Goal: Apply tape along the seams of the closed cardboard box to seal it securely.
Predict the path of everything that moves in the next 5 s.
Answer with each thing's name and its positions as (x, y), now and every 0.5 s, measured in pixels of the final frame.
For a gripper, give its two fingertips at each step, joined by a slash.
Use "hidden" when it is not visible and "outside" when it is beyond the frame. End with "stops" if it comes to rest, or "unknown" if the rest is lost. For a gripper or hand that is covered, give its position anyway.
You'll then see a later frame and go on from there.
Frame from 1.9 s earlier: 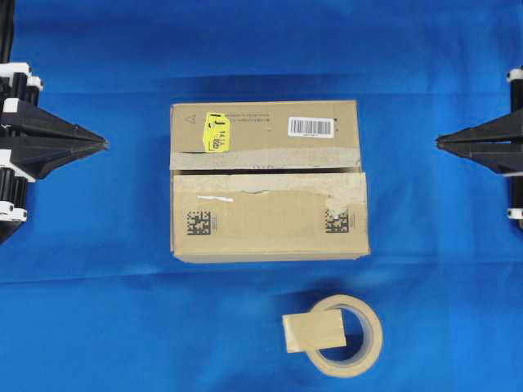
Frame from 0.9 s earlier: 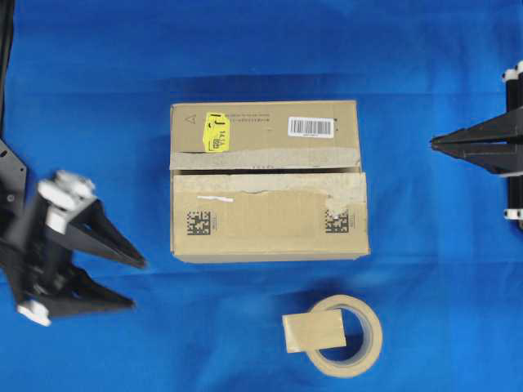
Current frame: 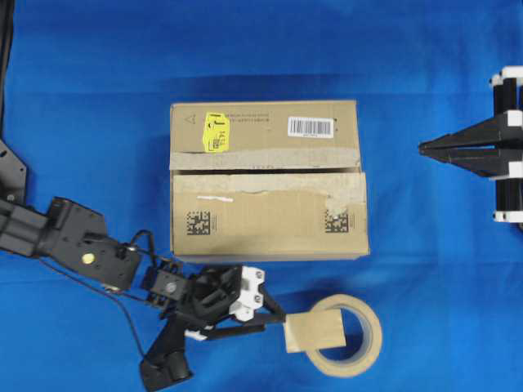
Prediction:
beige tape strip: (314, 331) (314, 331) (314, 331) (310, 334) (304, 311) (297, 252) (290, 193) (287, 167) (283, 164) (276, 165) (275, 165)
robot's left gripper: (289, 322)/(265, 332) (307, 325)/(283, 332) (290, 335)/(288, 336) (297, 337)/(295, 338) (308, 333)/(306, 333) (304, 272)/(302, 274) (281, 183)/(279, 186) (279, 159)/(277, 162) (274, 157)/(273, 160) (260, 161)/(258, 164) (258, 162)/(257, 164)
robot's right gripper: (429, 154)/(429, 148) (428, 155)/(427, 149) (426, 156)/(425, 150) (425, 159)/(425, 152) (425, 159)/(425, 153) (425, 163)/(425, 157) (423, 164)/(423, 158) (421, 165)/(421, 159) (419, 166)/(418, 160) (418, 166)/(417, 160) (385, 164)/(384, 158)

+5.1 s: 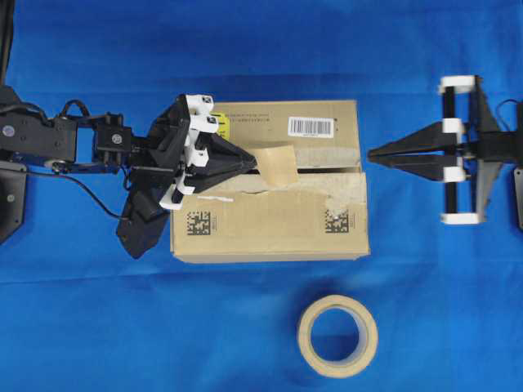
beige tape strip: (275, 165) (275, 165) (273, 166) (272, 167) (271, 169) (269, 170) (266, 170) (263, 170) stops
robot's left gripper: (258, 162)/(257, 165) (258, 162)/(257, 165) (257, 163)/(255, 165) (257, 162)/(255, 165) (261, 165)/(259, 167) (259, 165)/(257, 168) (251, 170)/(249, 172) (261, 153)/(235, 175) (255, 155)/(228, 174) (249, 154)/(222, 173) (258, 135)/(240, 166)
robot's right gripper: (374, 159)/(374, 153) (302, 174)/(302, 122) (284, 174)/(285, 135) (275, 185)/(276, 150) (275, 185)/(276, 151) (274, 184)/(276, 151) (275, 184)/(278, 152) stops

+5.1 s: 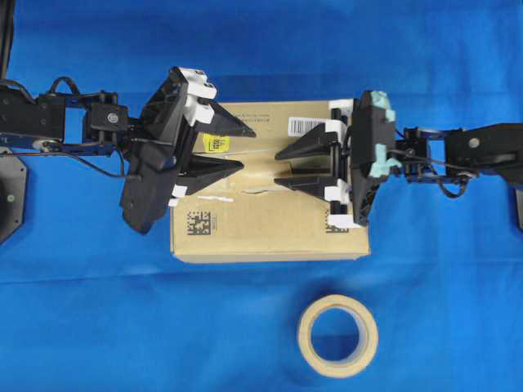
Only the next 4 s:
robot's left gripper: (259, 131)/(245, 166) (246, 146)/(244, 162) (260, 163)/(260, 166) (247, 163)/(247, 166) (232, 164)/(232, 167) (256, 170)/(256, 173) (260, 188)/(260, 192) (235, 191)/(235, 194) (221, 192)/(221, 195)
robot's right gripper: (278, 186)/(281, 151) (282, 144)/(284, 125) (254, 149)/(255, 144) (258, 162)/(259, 158) (278, 166)/(279, 161) (272, 156)/(273, 151) (253, 177)/(254, 172) (279, 184)/(280, 179) (295, 195)/(296, 190)

